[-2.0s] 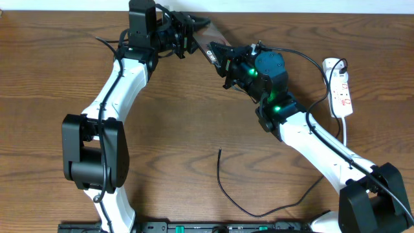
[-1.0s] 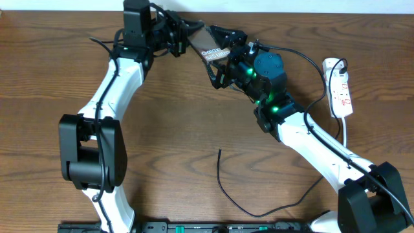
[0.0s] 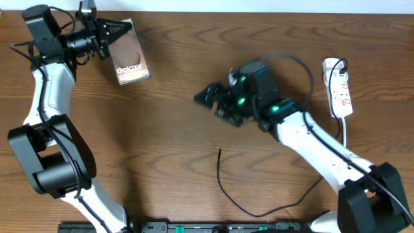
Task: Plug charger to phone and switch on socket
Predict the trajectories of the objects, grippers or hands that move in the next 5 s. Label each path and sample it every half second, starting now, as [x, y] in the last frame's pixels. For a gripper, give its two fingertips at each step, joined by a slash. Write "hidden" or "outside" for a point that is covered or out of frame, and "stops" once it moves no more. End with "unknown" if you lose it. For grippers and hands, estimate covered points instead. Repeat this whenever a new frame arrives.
black charger cable: [312, 187] [312, 187] [312, 187] [312, 187] [312, 187] [312, 187] [312, 187] [312, 187] [311, 186] [297, 177] [291, 169]
robot's right gripper: [195, 101]/[214, 114] [200, 138]/[222, 144] [199, 153]/[221, 157] [203, 157]/[223, 161] [208, 158]/[223, 162] [212, 158]/[223, 162] [210, 156]/[219, 159] [212, 155]/[219, 158] [216, 156]/[217, 156] [189, 144]/[189, 144] [192, 114]/[192, 114]

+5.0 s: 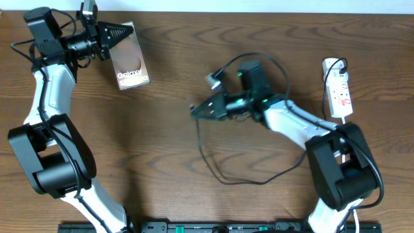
Galaxy smartphone: [129, 56] [135, 55] [148, 44] [160, 35] [168, 37] [175, 39] stops
black charger cable: [291, 169] [291, 170] [286, 163] [282, 156] [280, 154] [279, 153] stops
robot's left gripper: [133, 33]/[133, 32] [139, 33]/[139, 32] [164, 15]/[164, 15] [164, 6]/[164, 6] [184, 18]/[184, 18] stops
robot's right gripper: [192, 114]/[192, 114] [199, 108]/[199, 108] [185, 109]/[185, 109] [182, 95]/[182, 95] [182, 94]/[182, 94] [182, 91]/[182, 91] [182, 90]/[182, 90] stops

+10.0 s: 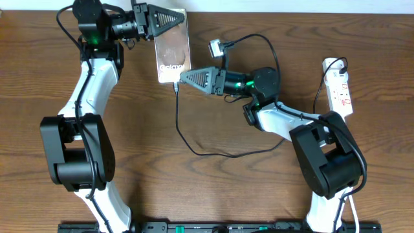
Galaxy smartphone: [172, 46] [168, 47] [151, 45] [144, 49] [150, 68] [160, 92] [169, 109] [167, 112] [167, 115] [166, 117] [166, 118]
black charger cable: [270, 150] [268, 149] [256, 143] [252, 141] [255, 149] [262, 164] [269, 176] stops
robot's left gripper: [185, 24]/[185, 24] [182, 26]/[182, 26] [151, 20]/[151, 20] [153, 26]/[153, 26] [157, 47]/[157, 46] [162, 73]/[163, 72] [173, 92]/[174, 91] [169, 95]/[170, 95] [169, 99]/[170, 98] [168, 100]/[170, 99] [168, 102]/[172, 99]
robot's right gripper: [183, 76]/[182, 75] [185, 76]/[183, 74] [197, 71]/[201, 81] [208, 88]/[221, 100] [220, 74]/[237, 83] [235, 85]/[259, 95] [236, 85]/[261, 95] stops

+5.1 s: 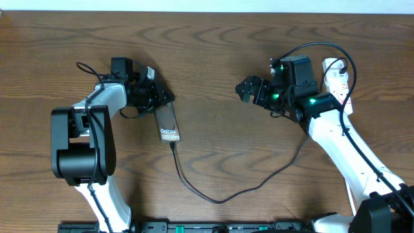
Galaxy smartphone: [166, 118] [163, 120] [160, 121] [160, 122] [160, 123] [161, 125] [161, 126] stops
robot's left gripper: [167, 102]/[173, 98] [164, 103]/[178, 93] [158, 107]/[176, 95] [157, 107]/[175, 96] [154, 109]/[173, 98] [152, 112]/[172, 100] [148, 117]/[168, 104] [147, 119]/[167, 107] [146, 119]/[167, 107] [138, 97]/[163, 89] [130, 83]/[158, 78]
robot's right gripper: [237, 88]/[262, 97] [237, 88]/[262, 97] [237, 88]/[261, 97] [237, 88]/[261, 97] [237, 88]/[262, 97] [237, 88]/[261, 97] [237, 88]/[261, 97] [237, 88]/[261, 97] [237, 88]/[261, 97] [238, 89]/[262, 98] [264, 79]/[288, 89]

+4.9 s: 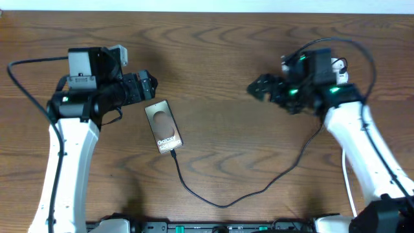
robot's right gripper: [252, 87]/[276, 97] [338, 56]/[362, 72] [349, 76]/[367, 91] [339, 78]/[357, 89] [332, 74]/[350, 83] [331, 76]/[348, 85] [329, 76]/[345, 86] [328, 74]/[345, 84] [326, 74]/[343, 83] [325, 75]/[342, 85] [324, 78]/[341, 91]

